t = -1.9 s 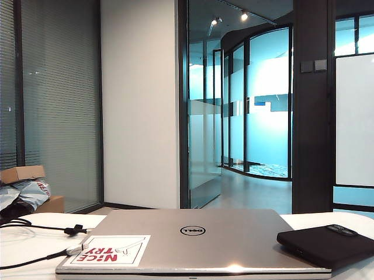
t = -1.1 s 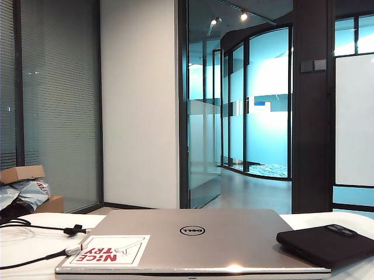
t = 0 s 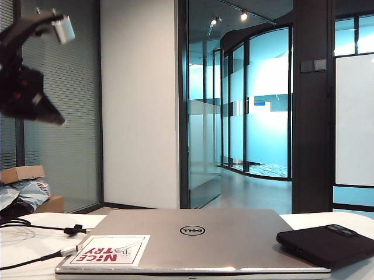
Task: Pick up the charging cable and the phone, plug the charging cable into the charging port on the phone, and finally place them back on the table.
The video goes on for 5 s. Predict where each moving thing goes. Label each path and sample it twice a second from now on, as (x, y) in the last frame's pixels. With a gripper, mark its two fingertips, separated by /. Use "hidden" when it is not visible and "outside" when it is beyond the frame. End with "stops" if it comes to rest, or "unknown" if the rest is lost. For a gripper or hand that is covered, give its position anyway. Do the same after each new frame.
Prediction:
black charging cable's silver plug: (71, 251) (71, 251) (71, 251) (71, 251) (71, 251) (71, 251) (71, 251) (70, 249) (68, 248) (70, 242) (76, 214)
robot's left gripper: (63, 124)/(64, 125) (48, 179)/(62, 198) (48, 193)/(41, 231) (46, 206)/(38, 246) (53, 215)/(47, 256) (53, 235)/(45, 278) (60, 226)/(56, 267) (56, 248)/(54, 262) (53, 253)/(51, 266) (54, 259)/(53, 261) (64, 224)/(64, 225)

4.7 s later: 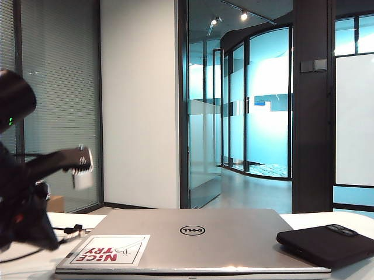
black charging cable's silver plug: (72, 237) (79, 194) (91, 144) (121, 105) (141, 89) (143, 88) (143, 88) (143, 86) (144, 85) (144, 83) (145, 81)
robot's left gripper: (58, 246)/(58, 249) (66, 207)/(67, 208) (77, 146)/(79, 146) (117, 110)/(119, 109) (135, 103)/(138, 102) (135, 104)/(137, 103) (135, 103)/(137, 102) (136, 102)/(138, 101) (137, 101)/(139, 100) (138, 98)/(140, 97) (138, 97)/(140, 96)
robot's right gripper: outside outside outside (326, 6)/(326, 6) (346, 40)/(346, 40) outside outside (364, 182)/outside (351, 209)/outside (346, 225)/outside (334, 227)/(370, 274)

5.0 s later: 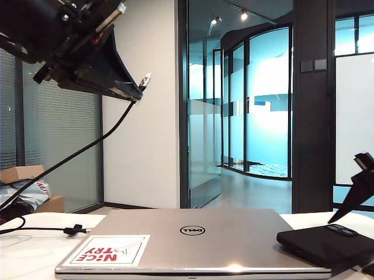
black charging cable's silver plug: (145, 81) (145, 80) (145, 80) (145, 80) (145, 80) (145, 80) (145, 80) (145, 81) (145, 84) (155, 113) (175, 158)
black phone: (329, 245) (324, 242) (317, 237) (317, 221) (333, 201) (365, 194) (371, 239) (372, 244) (364, 241) (273, 158) (231, 112)
robot's left gripper: (138, 97)/(140, 96) (139, 96)/(141, 95) (139, 96)/(141, 95) (139, 96)/(141, 95) (139, 96)/(141, 95) (139, 96)/(141, 95) (139, 96)/(141, 95) (139, 96)/(141, 95) (137, 100)/(139, 99) (145, 128)/(147, 126) (167, 177)/(171, 175)
robot's right gripper: (335, 228)/(371, 275) (326, 225)/(357, 268) (338, 244)/(349, 259) (334, 229)/(336, 234) (364, 181)/(368, 184) outside outside outside outside (273, 154)/(275, 156) (235, 108)/(237, 111)

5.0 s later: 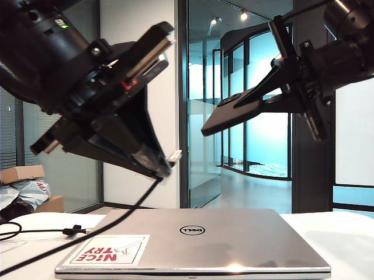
black charging cable's silver plug: (174, 158) (194, 148) (196, 143) (198, 140) (198, 141) (198, 140) (199, 139) (198, 141) (201, 147) (220, 167) (311, 191)
black phone: (232, 112) (208, 114) (206, 118) (205, 121) (206, 122) (206, 120) (205, 118) (204, 118) (206, 122) (221, 142) (304, 163)
robot's left gripper: (166, 177)/(169, 175) (190, 166)/(194, 163) (191, 165)/(195, 162) (197, 156)/(201, 153) (197, 156)/(201, 153) (197, 156)/(201, 153) (197, 156)/(201, 153) (198, 155)/(202, 152) (198, 157)/(202, 154) (186, 158)/(229, 124) (193, 93)/(195, 92)
robot's right gripper: (236, 108)/(237, 111) (213, 110)/(214, 113) (204, 110)/(205, 113) (206, 118)/(207, 121) (207, 120)/(208, 123) (206, 117)/(207, 120) (203, 115)/(204, 118) (198, 113)/(199, 117) (201, 121)/(203, 124) (216, 138)/(218, 141) (320, 161)/(322, 163)

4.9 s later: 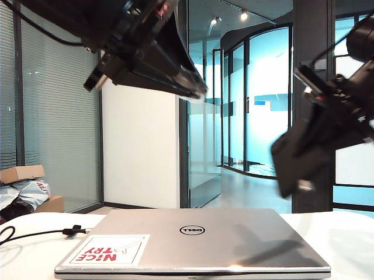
black charging cable's silver plug: (306, 186) (353, 224) hidden (370, 257) (366, 267) (362, 275) stops
black phone: (299, 159) (338, 195) (349, 221) (343, 232) (341, 241) (341, 247) stops
robot's left gripper: (201, 94)/(206, 90) (137, 111)/(139, 110) (125, 109)/(127, 108) (124, 110)/(126, 109) (123, 112)/(125, 111) (117, 103)/(119, 102) (99, 107)/(101, 106) (96, 118)/(98, 118) (104, 81)/(106, 80) outside/(1, 38) outside
robot's right gripper: (296, 158)/(299, 160) (363, 184)/(366, 185) (358, 223)/(361, 225) (344, 229)/(369, 239) (352, 207)/outside outside outside outside stops

